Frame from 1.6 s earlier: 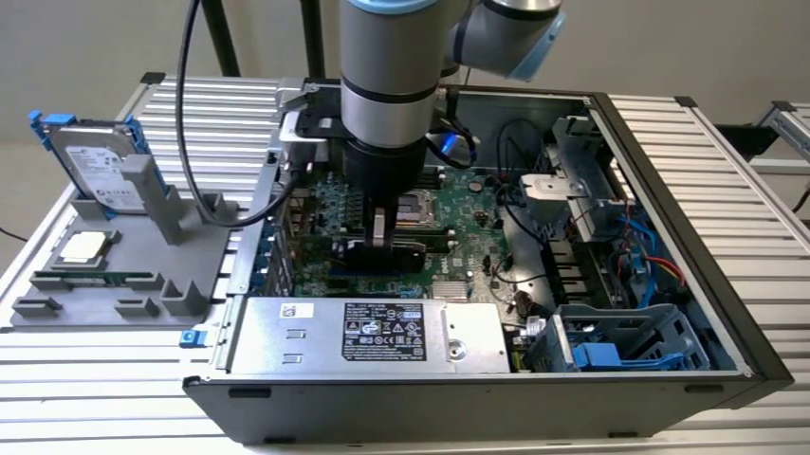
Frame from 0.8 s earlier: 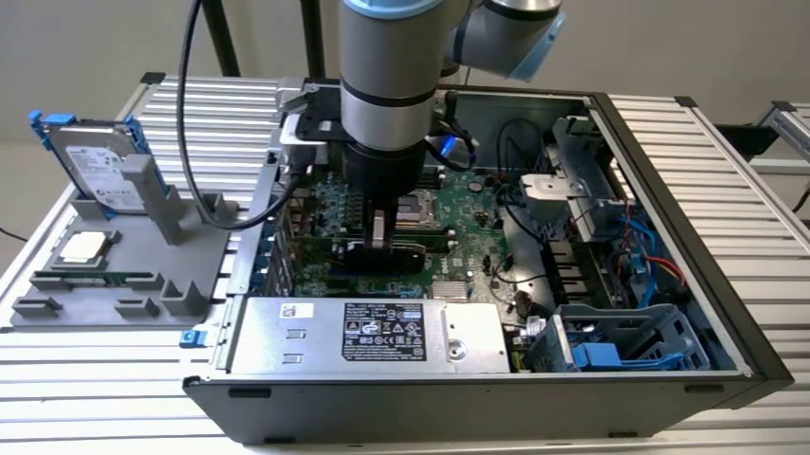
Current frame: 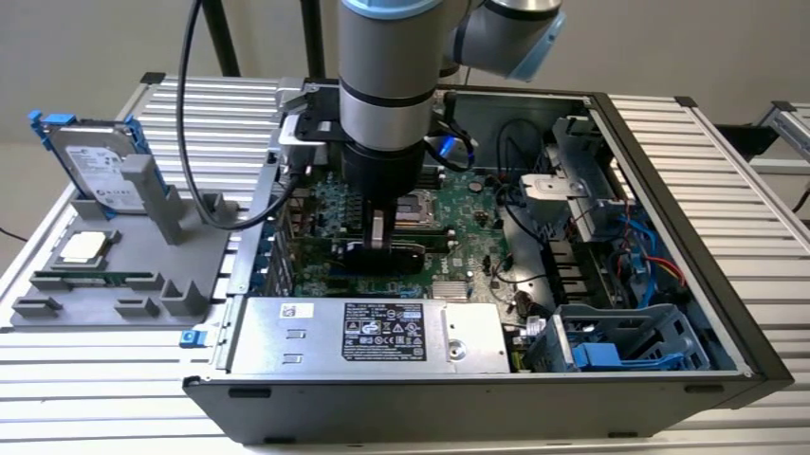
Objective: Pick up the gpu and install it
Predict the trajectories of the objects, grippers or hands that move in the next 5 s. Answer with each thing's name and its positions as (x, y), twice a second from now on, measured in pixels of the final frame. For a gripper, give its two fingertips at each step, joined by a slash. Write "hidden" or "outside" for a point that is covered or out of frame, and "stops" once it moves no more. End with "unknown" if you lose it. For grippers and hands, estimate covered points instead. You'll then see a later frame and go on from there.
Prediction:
gripper: (374, 255)/(374, 255) (374, 255)/(374, 255) (374, 256)/(374, 256) (374, 259)/(374, 259) (374, 259)/(374, 259) (376, 225)/(373, 283) (376, 224)/(373, 282) (376, 213)/(374, 272) (377, 201)/(374, 260) (377, 191)/(375, 250) (376, 227)/(376, 227)

